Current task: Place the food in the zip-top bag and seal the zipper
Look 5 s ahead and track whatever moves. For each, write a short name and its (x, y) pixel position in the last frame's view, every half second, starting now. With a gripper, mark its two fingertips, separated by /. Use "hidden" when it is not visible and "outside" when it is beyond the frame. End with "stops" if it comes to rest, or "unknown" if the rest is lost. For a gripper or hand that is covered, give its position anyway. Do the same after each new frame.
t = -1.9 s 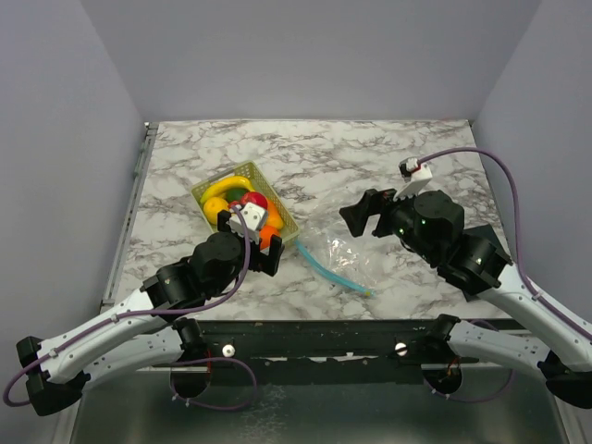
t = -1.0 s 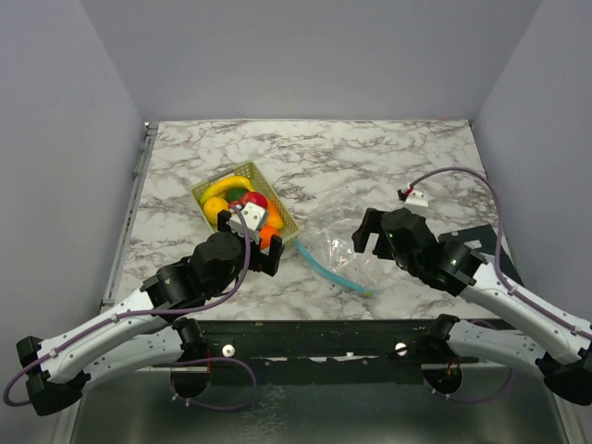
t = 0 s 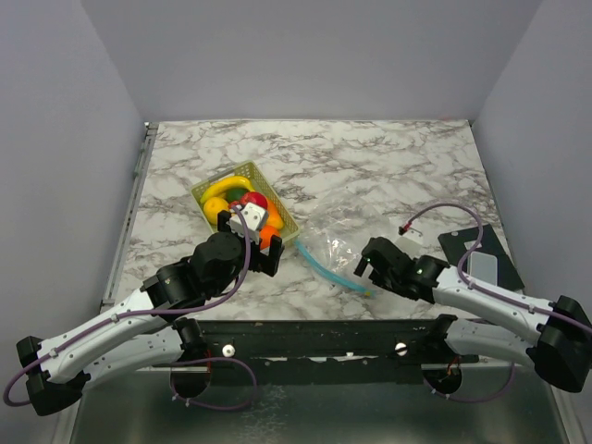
clear zip-top bag with blue zipper: (342, 242) (342, 242) (342, 242) (343, 240) (349, 237) (365, 234) (378, 232) (379, 234) stops
robot's left gripper: (251, 228)/(284, 246) (251, 228)/(284, 246) (251, 229)/(284, 246) (252, 229)/(285, 246) (258, 233)/(290, 252) (271, 236)/(300, 258) (292, 240)/(318, 263) (318, 257)/(343, 282) (316, 262)/(341, 284) (322, 265)/(347, 285) (329, 265)/(348, 280)
robot's right gripper: (359, 267)/(388, 281) (359, 265)/(382, 281) (358, 267)/(375, 282) (366, 272)/(366, 272) (369, 265)/(369, 265) (376, 251)/(376, 251) (380, 240)/(380, 240) stops

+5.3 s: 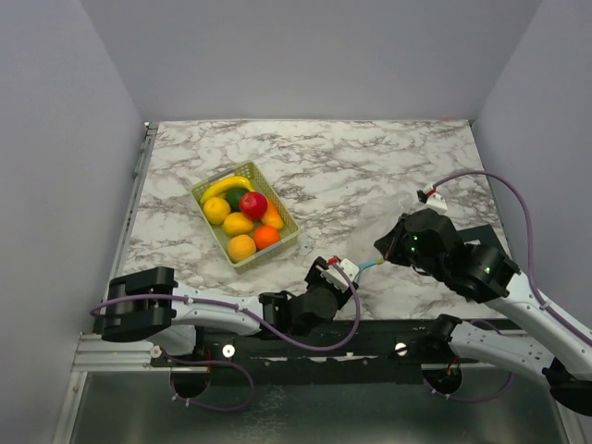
clear zip-top bag with blue zipper: (382, 236) (384, 238) (385, 241) (388, 247) (392, 252) (389, 244) (381, 236) (374, 236) (369, 241) (367, 243) (363, 242)
robot's left gripper: (331, 264)/(349, 278) (344, 259)/(355, 267) (349, 263)/(349, 263) (347, 259)/(347, 259) (363, 240)/(363, 240) (353, 218)/(353, 218) (353, 218)/(353, 218) (359, 230)/(359, 230) (360, 239)/(360, 239) (354, 246)/(355, 247) (339, 249)/(346, 254)
robot's right gripper: (378, 243)/(378, 243) (378, 244)/(378, 244) (378, 243)/(380, 244) (378, 233)/(393, 237) (380, 231)/(397, 231) (407, 220)/(420, 216) (370, 222)/(386, 222) (365, 225)/(382, 227) (368, 227)/(378, 229) (376, 231)/(376, 231) (375, 233)/(375, 233)

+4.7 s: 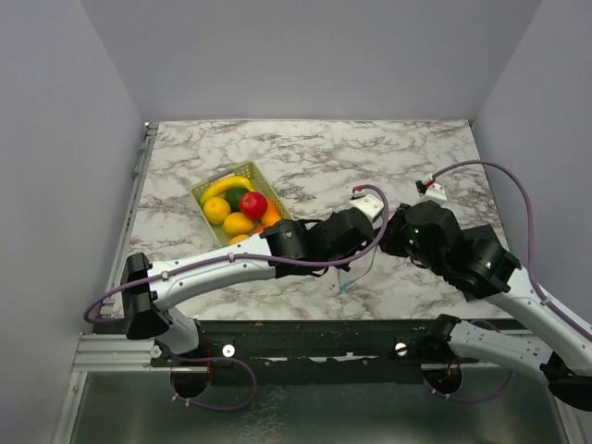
clear zip-top bag with blue zipper: (366, 243) (362, 241) (358, 241) (355, 239) (335, 223) (298, 204) (244, 209) (223, 219) (225, 228) stops
robot's left gripper: (347, 248)/(351, 251) (338, 248)/(347, 254) (343, 244)/(352, 250) (344, 244)/(344, 244) (343, 227)/(343, 227) (316, 208)/(316, 208) (262, 213)/(262, 213) (235, 225)/(235, 225) (218, 229)/(218, 229) stops
robot's right gripper: (375, 231)/(375, 231) (373, 232)/(373, 232) (371, 232)/(371, 232) (371, 232)/(371, 232) (370, 221)/(370, 221) (338, 195)/(338, 195) (286, 190)/(286, 190) (255, 195)/(255, 195) (245, 198)/(248, 197) (246, 196)/(257, 194) (254, 186)/(270, 181)

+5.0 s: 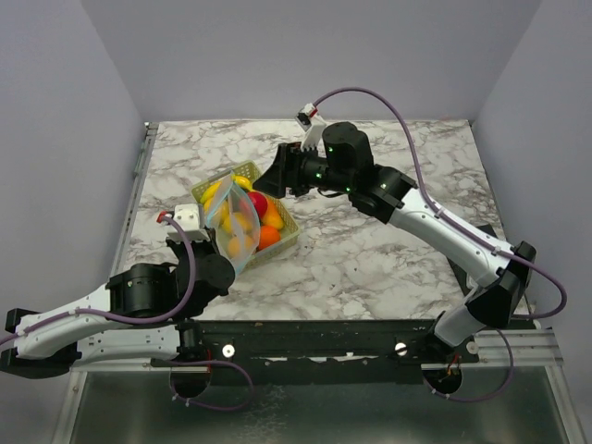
clear zip-top bag with blue zipper: (228, 225) (219, 218) (206, 215) (202, 212) (204, 212) (212, 215) (231, 216) (255, 214) (277, 217) (289, 220) (284, 216)
green basket of fruit: (245, 216) (245, 216) (245, 216) (245, 216) (246, 214) (254, 213) (285, 224) (321, 229) (348, 223) (354, 223) (354, 223)
red apple: (253, 204) (253, 204) (253, 204) (253, 204) (253, 206) (258, 211) (287, 223) (327, 228) (355, 224) (359, 226) (359, 226)
robot's left gripper: (214, 229)/(214, 229) (202, 224)/(202, 224) (191, 219)/(191, 219) (185, 218)/(186, 218) (188, 216)/(188, 216) (197, 218)/(198, 218) (213, 221)/(214, 221) (239, 224)/(240, 224) (259, 225)/(259, 225) (272, 224)/(272, 224) (272, 216)/(272, 216)
robot's right gripper: (255, 185)/(271, 181) (270, 190)/(290, 187) (270, 193)/(288, 190) (271, 195)/(286, 192) (276, 201)/(282, 200) (286, 204)/(286, 204) (317, 217)/(317, 217) (356, 225)/(356, 225) (388, 221)/(388, 221) (389, 217)/(401, 216) (346, 207)/(361, 205)

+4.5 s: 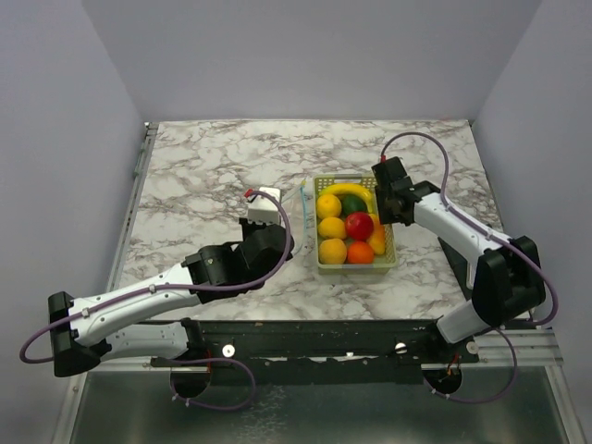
clear zip-top bag with blue zipper: (290, 220) (284, 216) (278, 213) (273, 209) (276, 211) (278, 213) (281, 215) (282, 216) (282, 217) stops
green basket of fruit: (354, 223) (354, 223) (354, 223) (354, 223) (357, 220) (370, 219) (387, 220) stops
red apple: (359, 226) (359, 226) (359, 226) (359, 226) (362, 223) (375, 222) (392, 222) stops
robot's left gripper: (271, 224)/(271, 224) (272, 217)/(272, 217) (267, 207)/(268, 207) (255, 207)/(255, 207) (257, 209)/(257, 209) (259, 210)/(259, 210) (262, 211)/(262, 211) (264, 212)/(264, 212) (266, 212)/(266, 212) stops
robot's right gripper: (389, 218)/(401, 216) (352, 207)/(366, 206) (313, 219)/(327, 218) (310, 225)/(320, 224) (318, 225)/(319, 225) (332, 222)/(333, 222) (350, 223)/(350, 223) (339, 209)/(354, 209) (306, 212)/(322, 212) (285, 227)/(302, 227) (296, 225)/(296, 225)

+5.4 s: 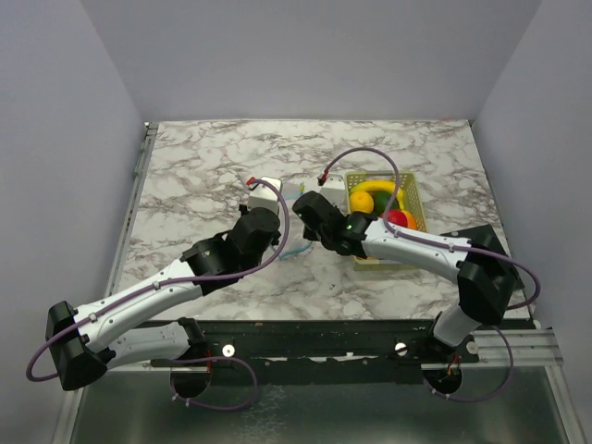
red apple: (393, 222) (393, 222) (393, 222) (393, 222) (393, 222) (393, 222) (393, 222) (393, 222) (393, 222) (389, 218) (380, 208)
robot's right gripper: (310, 225)/(310, 225) (321, 231)/(321, 231) (311, 231)/(312, 231) (293, 221)/(311, 221) (311, 211)/(336, 210) (360, 205)/(392, 208) (380, 218)/(412, 224) (380, 217)/(410, 225) (381, 218)/(408, 225) (385, 217)/(407, 223) (373, 208)/(394, 210)

